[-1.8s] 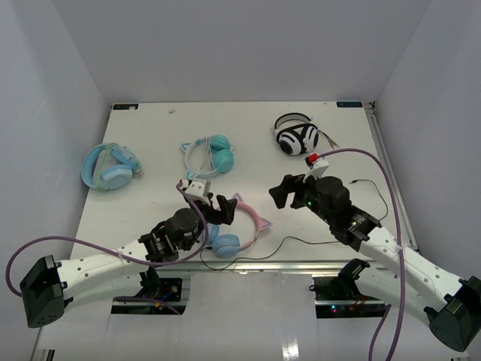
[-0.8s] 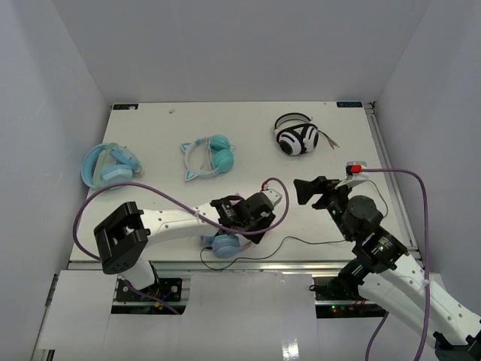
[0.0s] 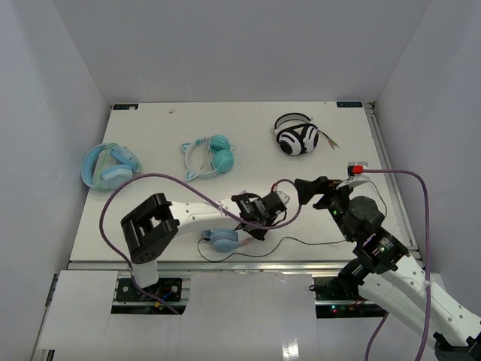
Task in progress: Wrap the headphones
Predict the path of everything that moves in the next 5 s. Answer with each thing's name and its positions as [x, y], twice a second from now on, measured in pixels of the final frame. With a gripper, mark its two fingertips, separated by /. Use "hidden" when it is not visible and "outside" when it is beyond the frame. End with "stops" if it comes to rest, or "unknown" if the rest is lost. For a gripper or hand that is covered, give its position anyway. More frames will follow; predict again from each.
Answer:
pink and blue cat-ear headphones: [234, 224] [240, 183] [247, 201] [256, 215] [262, 218] [268, 221] [260, 213] [260, 214] [263, 216] stops
black headphone cable: [301, 240] [316, 235] [314, 236] [313, 237] [314, 238] [315, 238] [311, 239] stops
robot's left gripper: [258, 232]/[260, 234] [257, 185]/[259, 187] [265, 224]/[265, 226] [267, 230]/[266, 233] [268, 235]/[268, 237] [268, 229]/[263, 247] [230, 181]/[248, 194] [242, 168]/[263, 181] [246, 176]/[261, 192] [250, 178]/[262, 193] [254, 174]/[268, 190]
robot's right gripper: [296, 180]/[318, 179] [303, 182]/[324, 178] [271, 202]/[283, 179] [270, 197]/[280, 171] [270, 188]/[275, 174] [268, 186]/[269, 184] [268, 183]/[270, 181] [273, 194]/[275, 192] [275, 196]/[277, 195] [275, 197]/[276, 196] [273, 200]/[274, 199]

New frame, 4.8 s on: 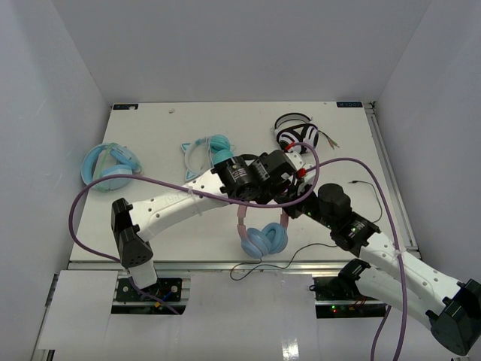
pink and blue cat-ear headphones: [263, 218] [269, 216] [285, 211] [304, 231] [304, 233] [302, 229] [280, 204] [236, 168] [229, 155] [230, 144] [226, 137]
black headphone cable: [310, 242] [314, 243] [324, 246] [336, 252] [336, 252] [335, 252] [331, 249] [323, 240] [321, 224] [319, 216] [318, 209]
robot's left gripper: [252, 179]/[263, 194] [253, 149]/[272, 168] [198, 150]/[216, 179] [268, 169]/[277, 196] [288, 176]/[293, 202] [295, 185]/[296, 188] [257, 171]/[259, 173] [197, 153]/[200, 154] [200, 152]/[202, 152] [199, 140]/[202, 140] [193, 136]/[196, 136]
robot's right gripper: [274, 198]/[276, 196] [271, 197]/[273, 196] [268, 185]/[268, 184] [274, 206]/[273, 205] [274, 209]/[273, 208] [273, 209]/[272, 208] [268, 173]/[279, 167] [287, 176]/[306, 170] [264, 211]/[273, 196] [259, 221]/[264, 211] [261, 219]/[263, 214]

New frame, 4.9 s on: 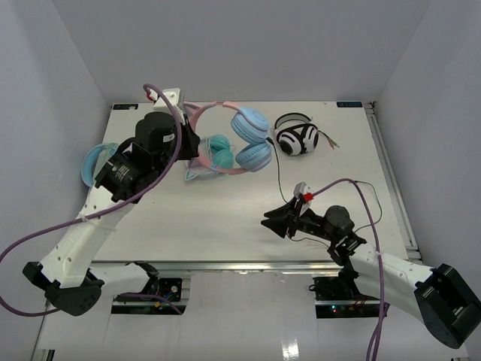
pink and blue cat-ear headphones: [228, 138] [222, 135] [243, 177] [245, 207] [245, 213] [245, 210] [242, 196] [244, 182] [246, 167] [241, 155] [238, 154]
black headphone cable: [319, 211] [315, 206] [315, 215] [303, 215] [298, 199] [298, 190] [304, 192] [294, 196] [285, 197] [279, 199] [275, 197]
robot's left gripper: [196, 138]/[198, 138] [191, 134]/[194, 134] [226, 158]/[228, 158] [233, 191]/[234, 193] [232, 198]/[233, 199] [222, 200]/[224, 201] [214, 186]/[216, 186] [218, 179]/[220, 179] [218, 172]/[220, 172] [213, 163]/[215, 163] [209, 163]/[211, 162]
robot's right gripper: [261, 221]/[264, 214] [261, 219]/[261, 218] [258, 212]/[258, 212] [253, 182]/[253, 182] [257, 154]/[257, 154] [261, 155]/[261, 155] [253, 182]/[253, 182] [242, 195]/[242, 195] [232, 207]/[233, 206] [244, 215]/[244, 215] [248, 211]/[250, 210]

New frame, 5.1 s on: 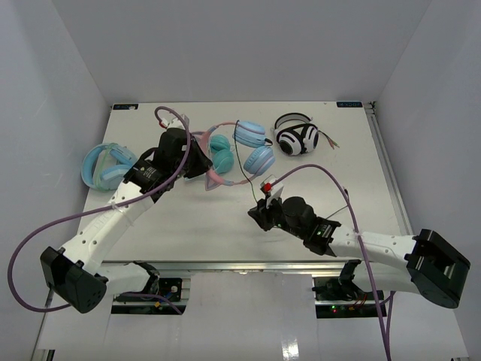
pink and blue cat-ear headphones: [238, 154] [236, 156] [237, 168] [238, 182] [240, 190] [240, 197] [238, 187] [234, 176] [236, 158] [231, 155] [231, 155]
black headphone cable: [274, 197] [274, 196] [274, 202] [272, 202] [269, 180] [266, 188] [259, 188] [254, 184] [249, 174] [242, 168] [239, 164]
robot's left gripper: [209, 164]/[211, 163] [207, 165]/[209, 164] [204, 162]/[206, 161] [213, 176]/[215, 177] [215, 179]/[217, 180] [217, 187]/[219, 188] [208, 179]/[210, 180] [207, 176]/[210, 176] [206, 164]/[208, 164] [200, 163]/[203, 162] [201, 163]/[203, 162]
robot's right gripper: [248, 212]/[250, 211] [249, 221]/[250, 220] [256, 218]/[256, 218] [265, 187]/[265, 187] [269, 140]/[269, 140] [266, 151]/[266, 151] [250, 178]/[250, 178] [238, 195]/[239, 195] [237, 216]/[238, 216] [246, 220]/[246, 220] [241, 218]/[245, 214]

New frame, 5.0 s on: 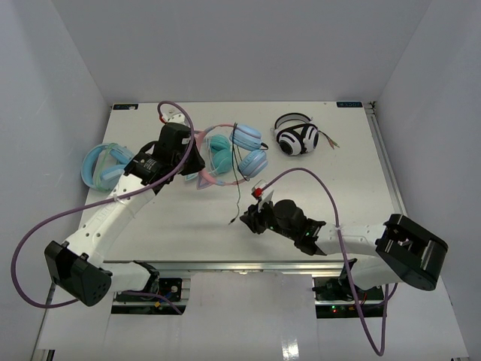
pink and blue cat-ear headphones: [231, 155] [232, 155] [232, 155] [232, 155] [230, 158] [224, 153] [218, 146] [214, 141] [207, 138] [214, 150] [224, 177]
black headphone cable: [239, 164] [236, 160] [237, 159] [237, 159] [238, 163] [235, 162] [230, 160] [226, 158] [221, 157] [227, 167] [236, 190]
robot's left gripper: [201, 163]/[203, 162] [202, 163]/[204, 163] [204, 164]/[206, 163] [205, 164]/[207, 163] [201, 167]/[203, 166] [192, 155]/[194, 155] [184, 151]/[186, 150] [179, 149]/[181, 148] [173, 146]/[175, 145] [188, 152]/[191, 151] [205, 167]/[207, 168]
robot's right gripper: [240, 217]/[244, 213] [235, 222]/[240, 215] [229, 214]/[236, 206] [231, 210]/[234, 207] [247, 210]/[247, 209] [249, 214]/[249, 214] [246, 219]/[246, 218] [240, 225]/[240, 225] [237, 227]/[237, 227] [248, 218]/[248, 218] [259, 200]/[259, 200]

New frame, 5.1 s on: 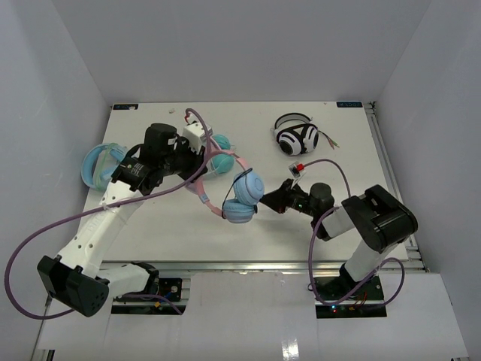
pink and blue cat-ear headphones: [226, 183] [225, 188] [228, 187] [226, 184] [226, 184] [226, 190] [228, 197] [232, 199] stops
black headphone cable: [238, 195] [236, 197] [240, 196] [236, 194] [233, 194] [233, 199] [233, 204] [236, 203] stops
robot's left gripper: [206, 168]/[208, 169] [207, 169]/[209, 171] [209, 166]/[211, 168] [206, 161]/[207, 163] [200, 157]/[202, 158] [204, 166]/[205, 167] [212, 170]/[213, 172] [216, 172]/[220, 179] [219, 166]/[230, 182] [221, 159]/[237, 174] [220, 155]/[237, 168]
robot's right gripper: [259, 197]/[259, 197] [256, 173]/[256, 173] [262, 182]/[262, 182] [258, 187]/[258, 187] [251, 182]/[251, 182] [250, 192]/[251, 192] [252, 194]/[252, 194] [257, 192]/[258, 193] [259, 192]/[259, 192] stops

